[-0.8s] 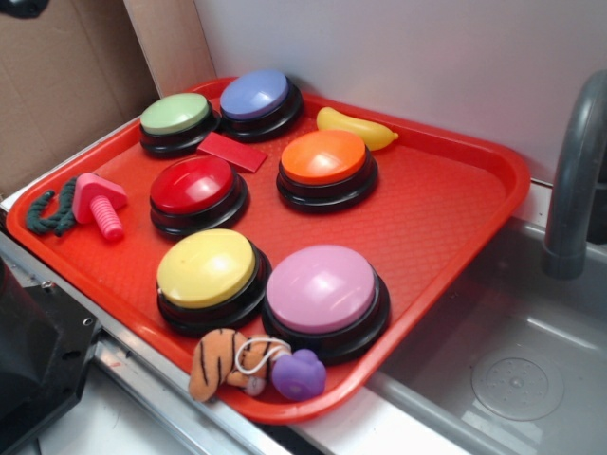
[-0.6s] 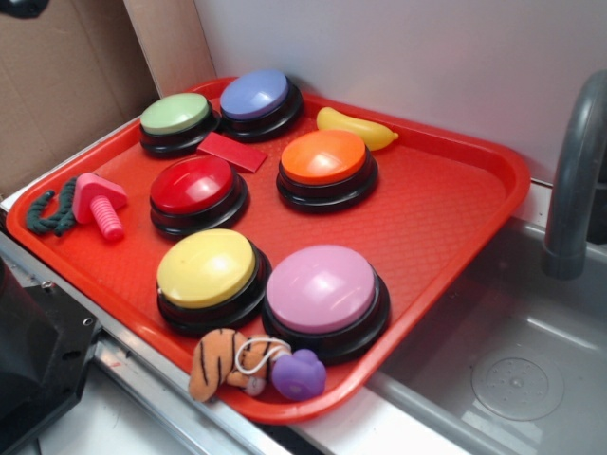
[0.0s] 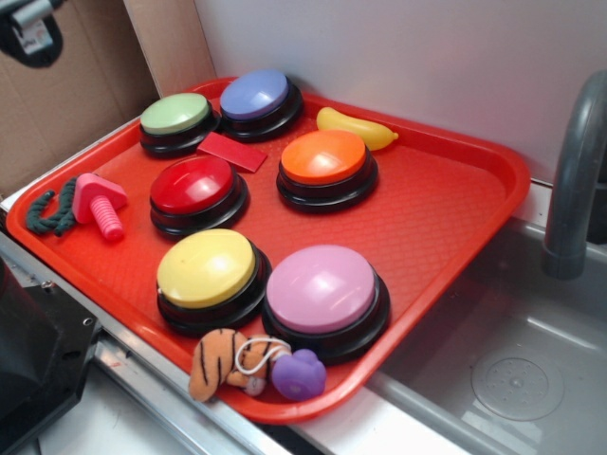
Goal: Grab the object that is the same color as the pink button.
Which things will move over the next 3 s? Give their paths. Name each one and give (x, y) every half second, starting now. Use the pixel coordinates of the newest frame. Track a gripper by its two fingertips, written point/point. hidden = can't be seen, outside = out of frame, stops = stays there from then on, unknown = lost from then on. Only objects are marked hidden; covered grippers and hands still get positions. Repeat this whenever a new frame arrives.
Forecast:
pink toy screw: (101, 203) (101, 203) (101, 203) (101, 203) (101, 203) (107, 196) (113, 190)
robot's right gripper: (15, 39)/(53, 58) (48, 86)/(75, 113) (57, 117)/(84, 149) (60, 136)/(88, 168) (72, 172)/(99, 202) (86, 195)/(102, 212) (93, 192)/(105, 204)

